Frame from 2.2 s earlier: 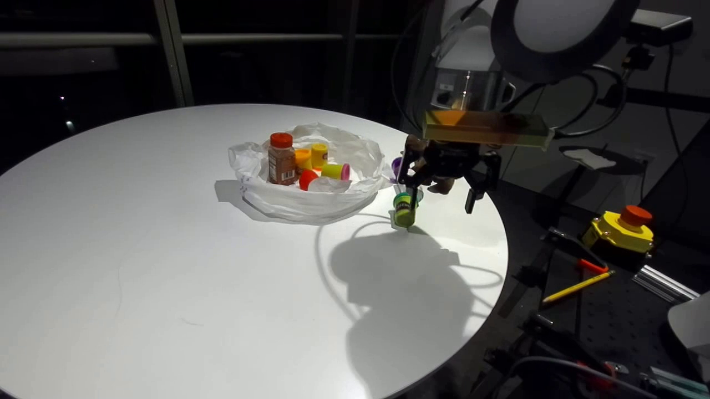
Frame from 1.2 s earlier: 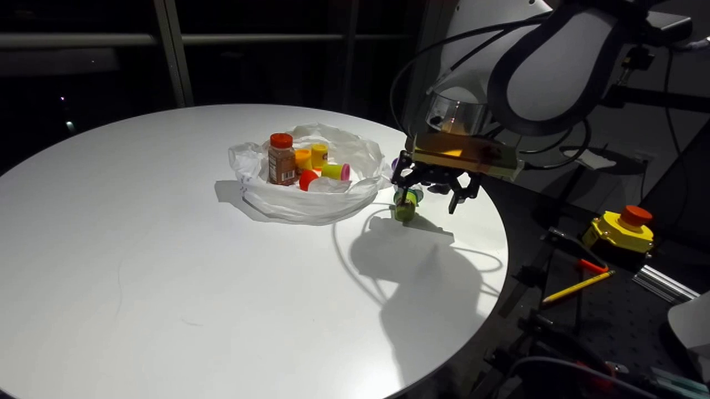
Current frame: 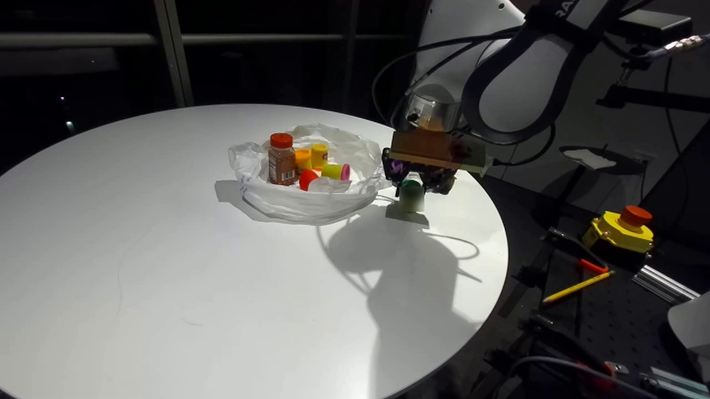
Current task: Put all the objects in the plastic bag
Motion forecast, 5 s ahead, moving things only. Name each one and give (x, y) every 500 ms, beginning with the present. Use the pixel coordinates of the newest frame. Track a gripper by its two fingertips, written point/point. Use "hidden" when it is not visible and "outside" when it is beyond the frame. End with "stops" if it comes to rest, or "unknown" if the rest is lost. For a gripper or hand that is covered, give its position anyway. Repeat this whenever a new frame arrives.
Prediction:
green Play-Doh tub: (410, 195) (402, 157) (372, 123) (347, 141) (330, 158) stops
gripper: (417, 198)/(399, 195) (409, 162)/(390, 158) (378, 127)/(360, 121) (352, 143)/(335, 137) (340, 151)/(325, 146) (347, 141)/(318, 134) (379, 129)/(337, 123) (439, 142)/(395, 143) (464, 182)/(421, 185) (457, 179)/(416, 181) (445, 178)/(404, 179)

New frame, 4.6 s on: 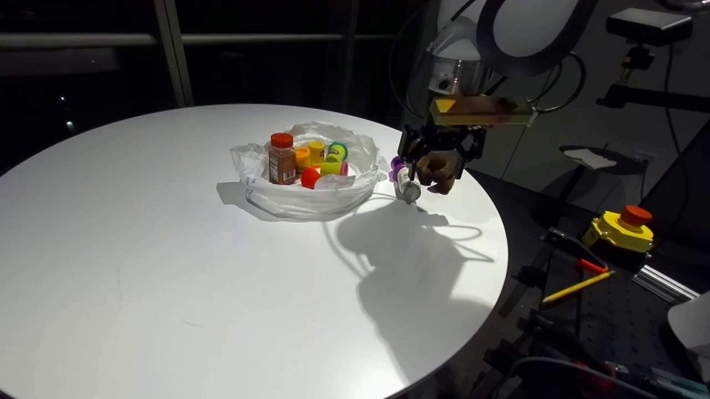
small white bottle: (408, 184) (408, 184) (416, 184) (418, 176) (388, 165) (343, 153) (324, 155) (327, 170) (328, 177) stops
gripper: (454, 177)/(412, 179) (443, 180)/(402, 181) (434, 186)/(405, 187) (428, 187)/(409, 188) (407, 147)/(387, 145) (353, 141)/(332, 137) (335, 160)/(304, 155) (372, 139)/(333, 133) (431, 149)/(391, 147) (451, 158)/(413, 156) (440, 154)/(403, 149)

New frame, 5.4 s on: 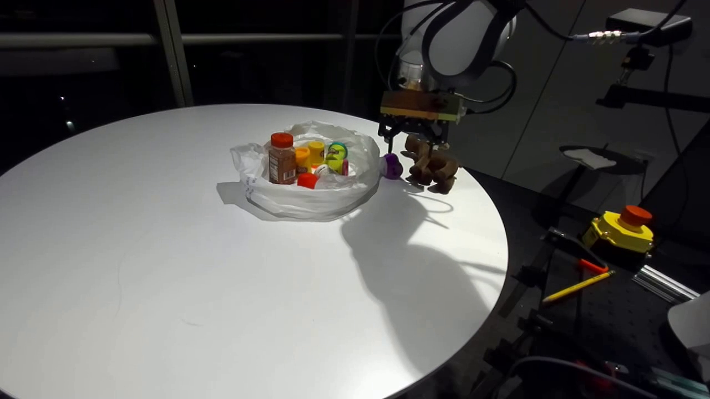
purple tub: (392, 166) (393, 166) (402, 158) (392, 120) (351, 117) (326, 136) (317, 151) (314, 156) stops
gripper: (427, 156)/(391, 152) (413, 164)/(382, 160) (411, 173)/(396, 171) (404, 126)/(389, 122) (355, 118)/(337, 114) (332, 150)/(311, 146) (354, 139)/(316, 132) (443, 129)/(403, 135) (486, 142)/(449, 153) (477, 156)/(440, 160) (471, 171)/(441, 171)

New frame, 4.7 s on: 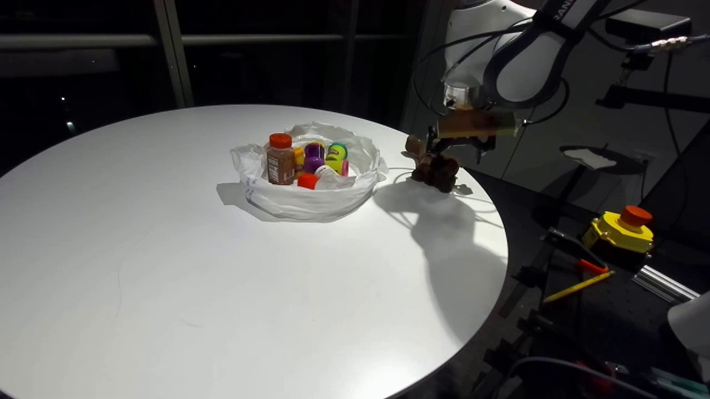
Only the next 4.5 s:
brown plush animal: (433, 163) (437, 162) (444, 157) (421, 106) (361, 62) (314, 94) (316, 123) (317, 150) stops
gripper: (475, 162)/(439, 163) (468, 175)/(446, 174) (463, 165)/(460, 164) (443, 109)/(438, 109) (382, 56)/(376, 55) (340, 100)/(334, 99) (337, 141)/(331, 140) (357, 151)/(336, 150) (381, 111)/(336, 111) (475, 46)/(421, 67)

